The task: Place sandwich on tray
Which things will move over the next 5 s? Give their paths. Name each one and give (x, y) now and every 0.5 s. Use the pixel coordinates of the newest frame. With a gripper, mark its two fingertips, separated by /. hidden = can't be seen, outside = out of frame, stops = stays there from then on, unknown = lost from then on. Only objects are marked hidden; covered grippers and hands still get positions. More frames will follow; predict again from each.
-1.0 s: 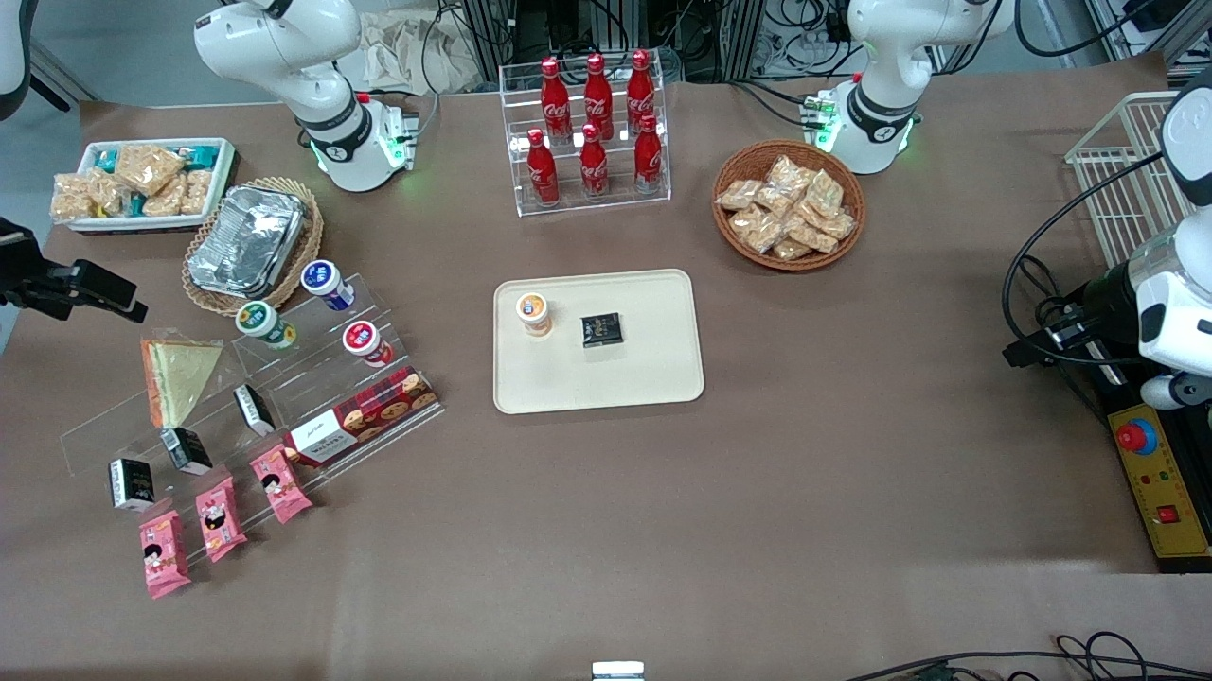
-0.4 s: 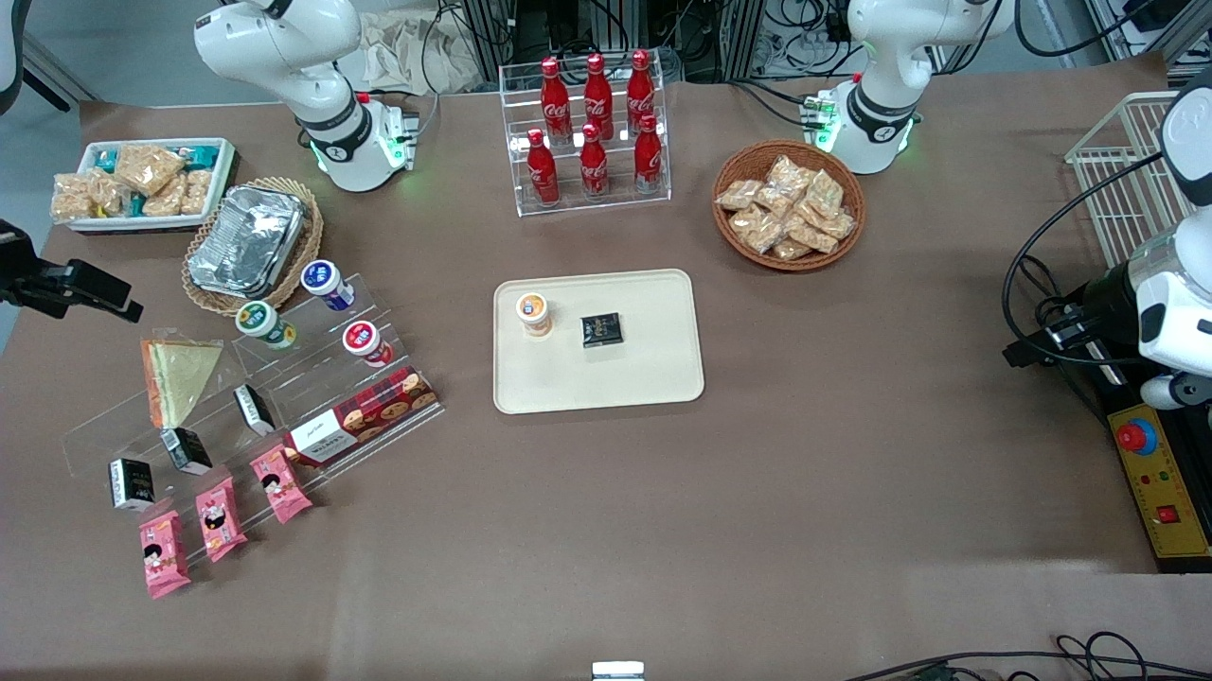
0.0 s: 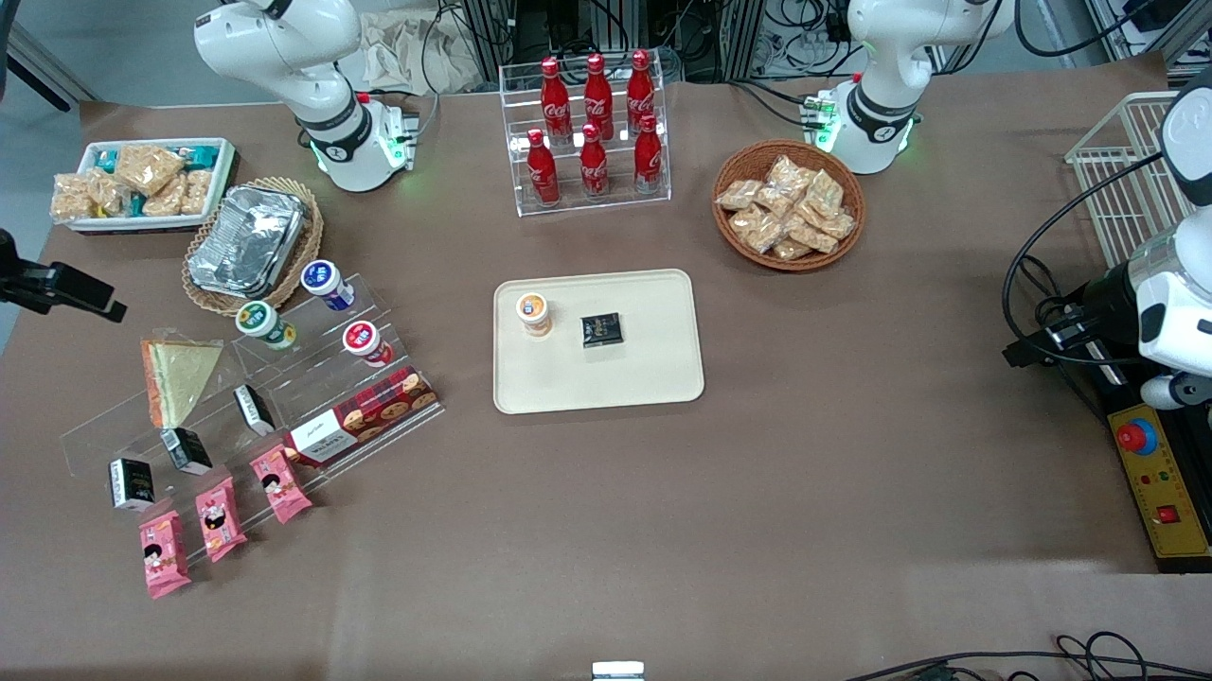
wrapped triangular sandwich: (178, 376) (178, 376) (178, 376) (178, 376) (178, 377) (162, 370) (174, 354) (311, 337) (458, 330) (517, 353) (568, 369)
gripper: (57, 308)/(123, 315) (57, 313)/(113, 326) (108, 340)/(161, 347) (129, 350)/(181, 354) (159, 356)/(191, 359) (174, 364)/(186, 365) (136, 326)/(150, 325) (295, 306)/(308, 299) (450, 303)/(458, 294) (512, 359)/(516, 349) (550, 374)/(551, 364)

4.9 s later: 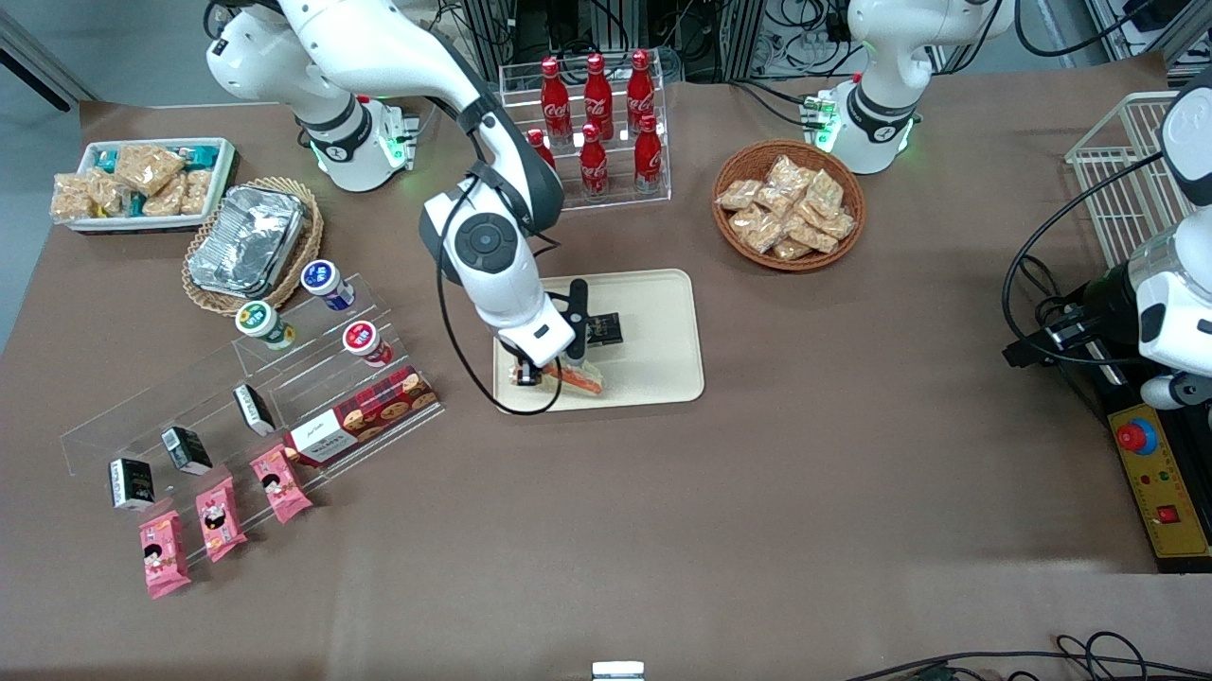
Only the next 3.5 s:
wrapped triangular sandwich: (561, 371) (591, 363) stops
gripper: (540, 372)/(541, 362) (579, 369)/(579, 360) (584, 365)/(582, 348) (560, 371)/(562, 323) (425, 377)/(445, 320) (236, 353)/(278, 301) (156, 290)/(222, 259) (101, 289)/(170, 271)

